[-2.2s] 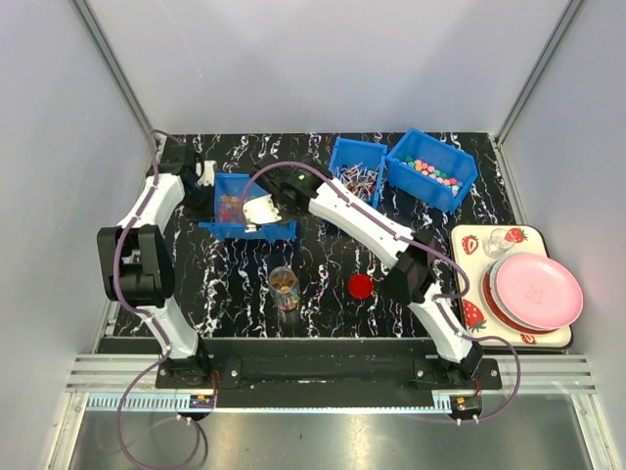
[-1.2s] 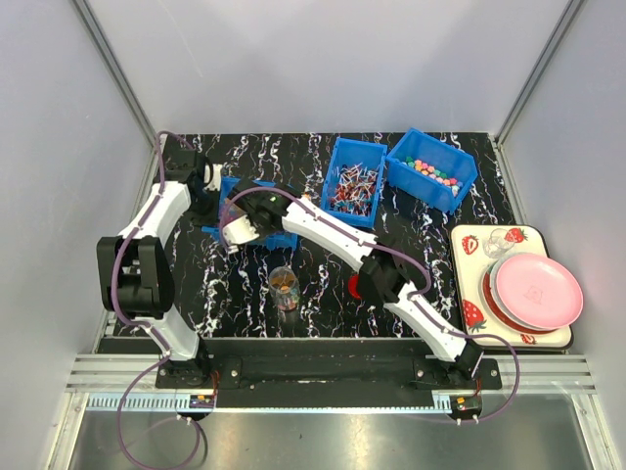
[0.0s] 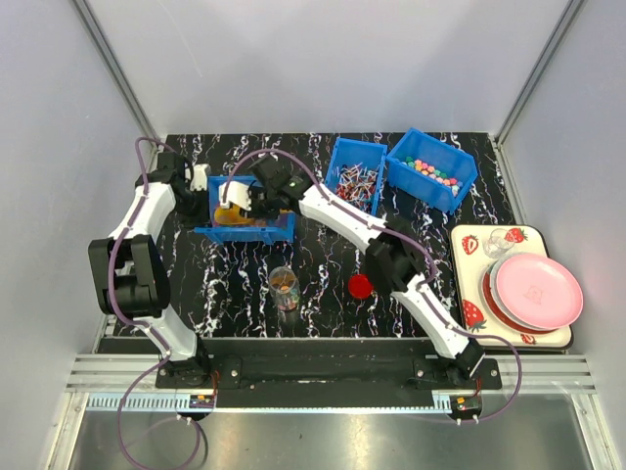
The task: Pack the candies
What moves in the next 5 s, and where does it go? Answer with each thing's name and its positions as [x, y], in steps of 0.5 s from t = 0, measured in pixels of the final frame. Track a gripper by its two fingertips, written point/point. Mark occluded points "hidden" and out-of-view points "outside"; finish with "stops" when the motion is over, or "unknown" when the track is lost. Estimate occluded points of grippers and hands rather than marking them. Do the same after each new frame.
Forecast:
yellow plastic scoop: [248, 214] [262, 204] [270, 201] [270, 193] [283, 184] [309, 210] [319, 241] [321, 259] [322, 263] stops
robot's right gripper: [259, 216]/[259, 208] [272, 209]/[273, 201] [279, 206]/[280, 199] [279, 199]/[280, 191] [295, 190]/[297, 181] [322, 221]/[323, 212] [332, 250]/[331, 241] [335, 264]/[334, 254] stops

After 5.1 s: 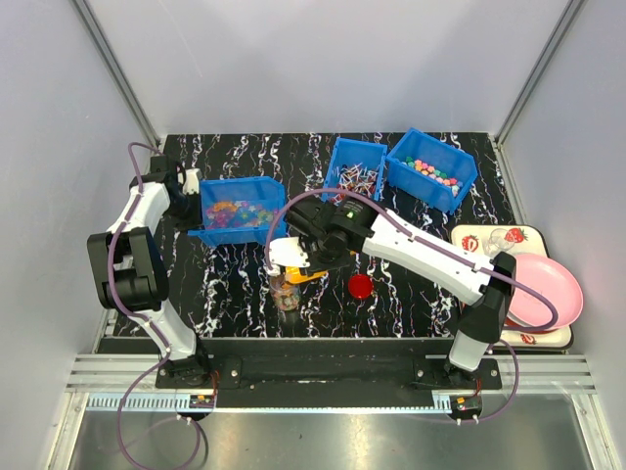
blue bin of star candies: [241, 211] [241, 211] [242, 206] [243, 205] [244, 205] [246, 205] [249, 200] [247, 199] [254, 208] [258, 215] [260, 220]
yellow plastic scoop: [320, 265] [318, 262] [321, 216] [321, 211] [322, 206] [322, 200] [300, 173] [297, 174] [301, 193] [299, 211] [293, 220]
robot's left gripper: [203, 235]/[205, 235] [203, 235]/[205, 235] [204, 230]/[205, 230] [205, 225]/[206, 225] [204, 226]/[206, 225] [208, 227]/[210, 227] [220, 226]/[221, 226] [226, 228]/[227, 228] [211, 228]/[212, 228] [220, 235]/[222, 235] [220, 236]/[222, 236]
robot's right gripper: [335, 263]/[332, 253] [335, 256]/[333, 246] [338, 220]/[339, 210] [332, 212]/[333, 203] [326, 209]/[327, 200] [330, 203]/[331, 193] [310, 175]/[312, 165] [308, 175]/[309, 164] [313, 193]/[313, 182] [308, 210]/[305, 201] [301, 215]/[298, 207]

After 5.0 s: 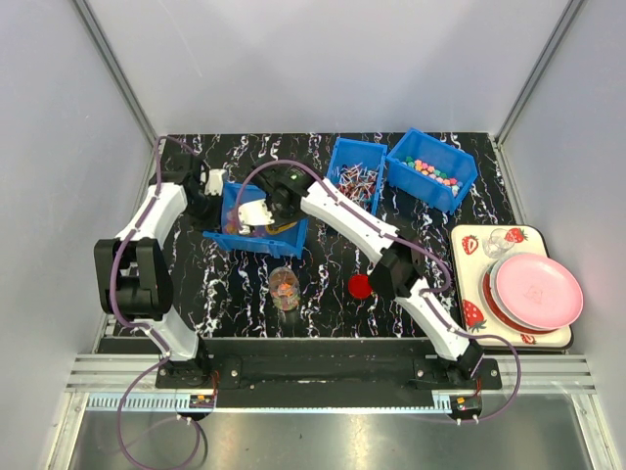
blue bin of star candies: [260, 220] [259, 221] [260, 221] [261, 221] [258, 221] [252, 220] [254, 217] [254, 215] [250, 215] [246, 215] [243, 214]
yellow plastic scoop: [292, 220] [291, 223] [291, 225] [290, 227] [277, 227] [259, 228] [260, 220] [264, 207] [275, 194] [288, 191] [302, 198]
robot's left gripper: [220, 236]/[222, 236] [215, 241]/[216, 241] [216, 243]/[217, 243] [221, 237]/[222, 237] [221, 237]/[223, 237] [214, 236]/[215, 236] [217, 235]/[218, 235] [214, 235]/[216, 235] [210, 236]/[212, 236] [207, 236]/[208, 236] [203, 236]/[205, 236]
robot's right gripper: [301, 215]/[297, 207] [292, 222]/[290, 214] [299, 225]/[297, 217] [302, 228]/[299, 221] [285, 232]/[283, 224] [272, 234]/[271, 226] [268, 225]/[269, 218] [275, 209]/[276, 202] [281, 206]/[282, 198] [303, 190]/[304, 181] [308, 196]/[310, 187]

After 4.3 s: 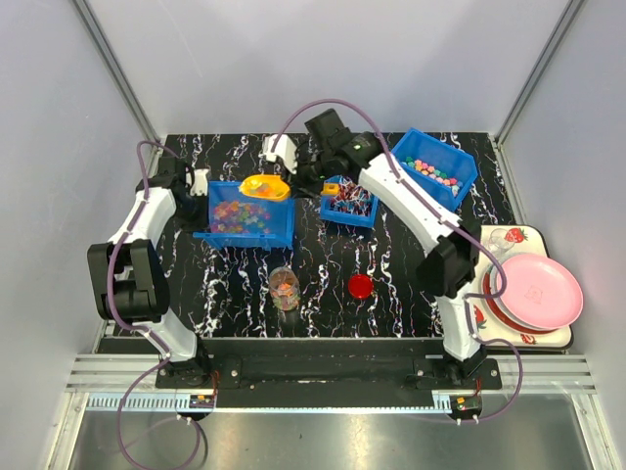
yellow plastic scoop: [282, 188] [296, 195] [309, 202] [322, 210] [322, 229] [322, 248] [323, 265] [321, 265] [320, 266] [320, 266] [321, 243]
robot's right gripper: [293, 196]/[294, 187] [304, 190]/[306, 182] [316, 201]/[317, 192] [335, 222]/[336, 213] [335, 255]/[335, 246] [338, 266]/[337, 257] [337, 266]/[335, 256] [335, 264]/[333, 254] [336, 265]/[334, 255] [336, 262]/[334, 252] [330, 234]/[329, 223]

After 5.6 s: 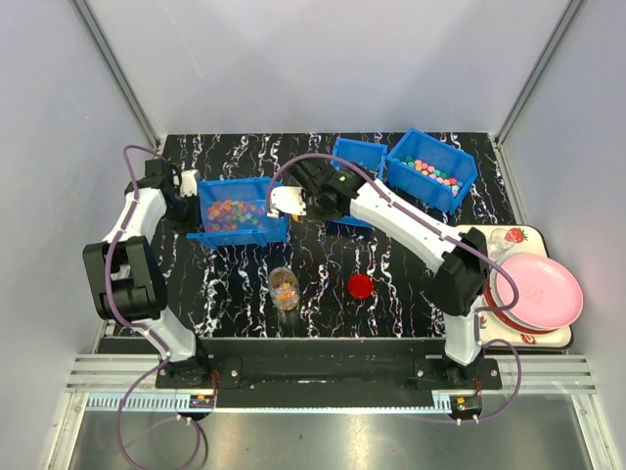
blue bin of star candies: [242, 211] [240, 211] [242, 213] [246, 216] [244, 216] [238, 222] [232, 220] [245, 216] [251, 203] [252, 205] [259, 212]
yellow plastic scoop: [322, 211] [312, 211] [301, 201] [293, 196] [292, 199] [291, 198] [290, 201] [286, 184] [278, 121] hidden hidden
robot's left gripper: [203, 236]/[205, 236] [202, 235]/[204, 235] [204, 235]/[205, 235] [207, 236]/[208, 235] [206, 236]/[208, 236] [192, 237]/[194, 237] [187, 232]/[188, 232] [213, 232]/[214, 232] [227, 237]/[228, 236] [220, 234]/[221, 233] [224, 234]/[226, 234]
robot's right gripper: [333, 212]/[333, 203] [320, 211]/[320, 202] [315, 202]/[315, 193] [303, 196]/[302, 187] [302, 193]/[300, 184] [300, 195]/[299, 186] [300, 197]/[299, 188] [291, 201]/[289, 193] [297, 122]/[301, 112] [306, 161]/[307, 151] [301, 193]/[299, 184]

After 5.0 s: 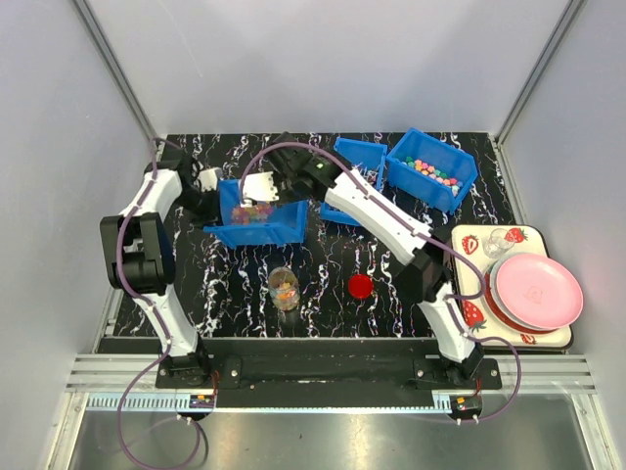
blue bin of star candies: [259, 212] [260, 207] [263, 211] [259, 212] [259, 209] [253, 209] [250, 209] [249, 208] [245, 208] stops
yellow plastic scoop: hidden hidden [271, 214] [261, 216] [258, 205] [261, 195] [266, 186] [301, 203] [317, 241] [322, 259] [325, 265]
robot's left gripper: [223, 235]/[224, 234] [225, 228]/[226, 228] [226, 229]/[227, 229] [222, 230]/[224, 230] [221, 229]/[222, 229] [216, 231]/[217, 231] [212, 231]/[214, 231] [210, 232]/[212, 231] [207, 233]/[208, 233] stops
robot's right gripper: [301, 190]/[299, 180] [299, 205]/[296, 197] [285, 209]/[282, 201] [271, 216]/[270, 208] [268, 210]/[269, 202] [271, 200]/[272, 192] [277, 193]/[278, 185] [313, 209]/[313, 201] [330, 249]/[329, 240] [335, 263]/[333, 254] [337, 266]/[335, 257]

